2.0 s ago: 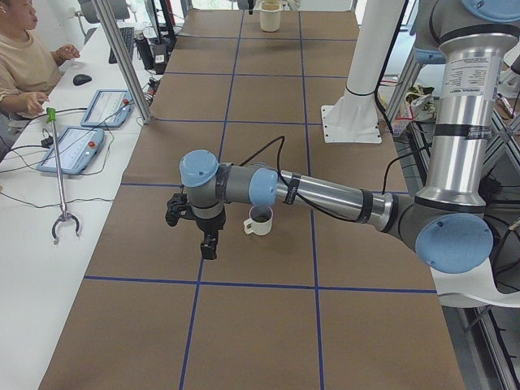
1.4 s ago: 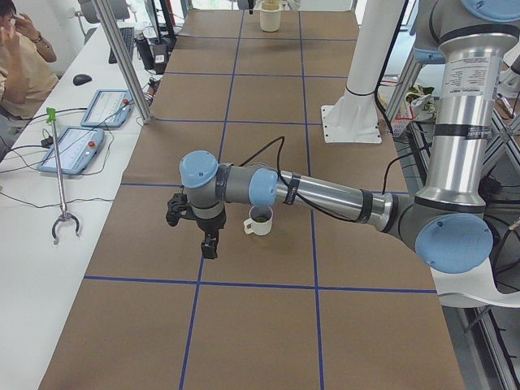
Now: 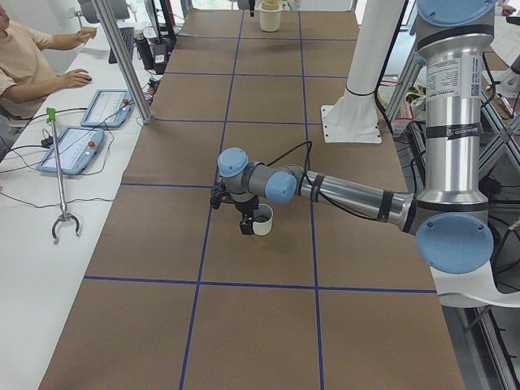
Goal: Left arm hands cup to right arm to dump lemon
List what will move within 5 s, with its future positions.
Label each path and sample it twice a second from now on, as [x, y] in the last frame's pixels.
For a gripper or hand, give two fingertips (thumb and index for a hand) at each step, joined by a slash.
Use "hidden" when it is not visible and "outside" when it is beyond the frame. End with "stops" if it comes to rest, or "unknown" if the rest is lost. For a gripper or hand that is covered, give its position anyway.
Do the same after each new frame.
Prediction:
white mug: [259, 221] [259, 221] [259, 220] [258, 208] [256, 195] [255, 182] [251, 156] [247, 129] [243, 103] [239, 96] [239, 92]
hand on the right: [89, 36]/[97, 30] [105, 35]/[113, 31] [120, 35]/[129, 32] stops
robot's left gripper: [251, 233]/[255, 211] [257, 233]/[262, 212] [261, 234]/[266, 215] [260, 232]/[264, 219] [260, 221]/[260, 221] [256, 185]/[256, 184] [252, 139]/[252, 138] [254, 108]/[254, 108] [248, 101]/[248, 101] [243, 94]/[243, 94] [243, 91]/[243, 91]
robot's right gripper: [254, 18]/[253, 11] [254, 18]/[253, 12] [254, 18]/[254, 12] [254, 18]/[254, 12] [256, 19]/[256, 13] [255, 21]/[253, 17] [249, 38]/[248, 33] [246, 52]/[245, 49] [255, 69]/[251, 66] [265, 80]/[258, 76] [270, 85]/[262, 79]

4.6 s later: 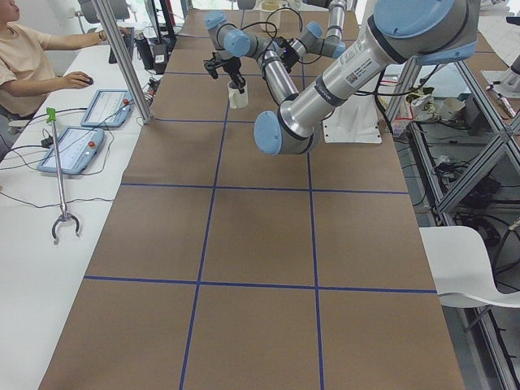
white mug: [238, 95] [240, 91] [242, 86] [245, 84] [249, 81] [253, 79] [255, 79] [258, 78] [260, 78] stops
robot's left gripper: [243, 94]/[243, 93] [244, 89]/[243, 89] [247, 84]/[247, 84] [250, 83]/[250, 82] [254, 79]/[254, 79] [257, 78]/[257, 77] [260, 77]/[260, 77] [263, 76]/[263, 76] [267, 75]/[267, 75] stops

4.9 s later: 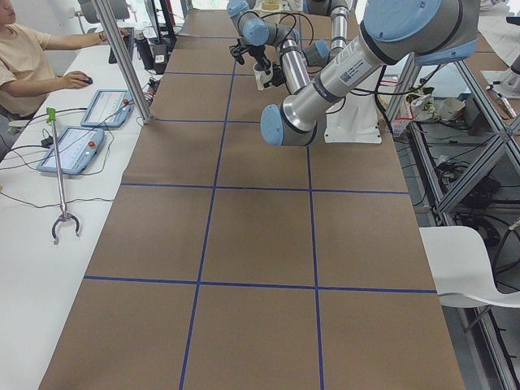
white mug: [263, 76] [259, 72] [255, 69] [253, 67] hidden hidden hidden hidden hidden hidden hidden
robot's left gripper: [269, 75]/[269, 74] [269, 71]/[264, 66] [261, 68]/[252, 57] [257, 73]/[247, 61] [257, 75]/[248, 64] stops
robot's right gripper: [260, 84]/[256, 75] [260, 84]/[256, 76] [254, 79]/[251, 70] [247, 62]/[245, 54] [253, 37]/[252, 34] [260, 21]/[260, 21] [263, 10]/[264, 15] [266, 2]/[268, 12] outside/[270, 11] outside/[270, 7] outside/[270, 6]

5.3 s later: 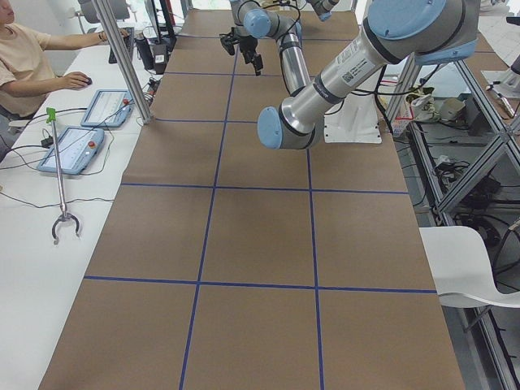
white mug: hidden hidden hidden hidden hidden hidden hidden [236, 17] [234, 34] [231, 59] [234, 69]
robot's right gripper: outside/[274, 4] outside/[275, 4] outside/[273, 5] outside/[274, 3] outside/[272, 3] outside/[264, 5] outside/[247, 14] [229, 21]/[233, 31] [221, 47]/[225, 49] [225, 64]/[228, 62] [231, 75]/[234, 70]

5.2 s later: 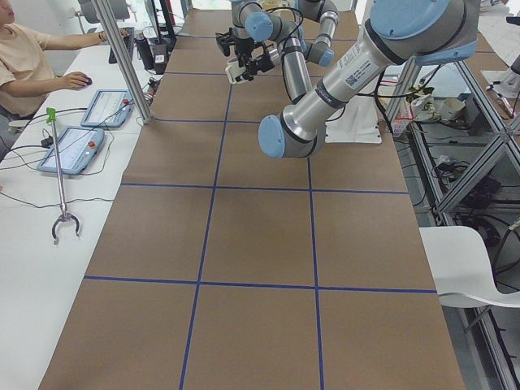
white mug: [236, 71] [241, 78] [242, 78] [243, 77] [243, 77] [243, 77] [244, 77] [245, 76] [245, 76] [245, 74] [243, 73]
robot's left gripper: [251, 81]/[242, 68] [252, 78]/[242, 67] [255, 75]/[246, 66] [255, 76]/[247, 69] [255, 77]/[249, 70] [255, 77]/[250, 72] [255, 76]/[251, 72] [253, 75]/[252, 73] [253, 74]/[253, 73] [253, 73]/[252, 72] [246, 64]/[246, 63]
robot's right gripper: [233, 78]/[236, 73] [236, 87]/[239, 78] [237, 85]/[239, 76] [237, 84]/[239, 75] [237, 84]/[239, 75] [237, 84]/[240, 75] [237, 83]/[240, 74] [240, 84]/[242, 75] [241, 83]/[243, 74] stops

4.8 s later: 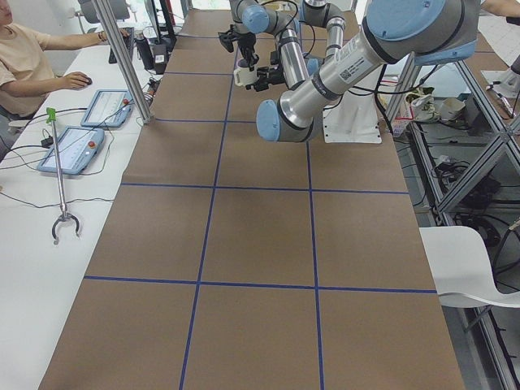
white mug: [245, 72] [240, 73] [240, 110] [242, 151] [242, 178] [242, 206] [247, 212] [248, 215] [247, 219] stops
robot's left gripper: [250, 70]/[250, 69] [245, 67]/[244, 67] [245, 110]/[244, 110] [243, 155]/[243, 154] [243, 190]/[243, 189] [236, 215]/[236, 214] [243, 217]/[243, 216] [243, 220]/[243, 219] [241, 223]/[242, 222] [226, 225]/[233, 208] [209, 248]/[219, 224]
robot's right gripper: [243, 85]/[245, 74] [244, 87]/[246, 76] [240, 88]/[240, 77] [232, 79]/[230, 69] [229, 63]/[226, 52] [241, 36]/[236, 27] [250, 25]/[246, 18] [254, 24]/[250, 18] [255, 23]/[251, 17] [257, 22]/[254, 15] [259, 10]/[256, 3]

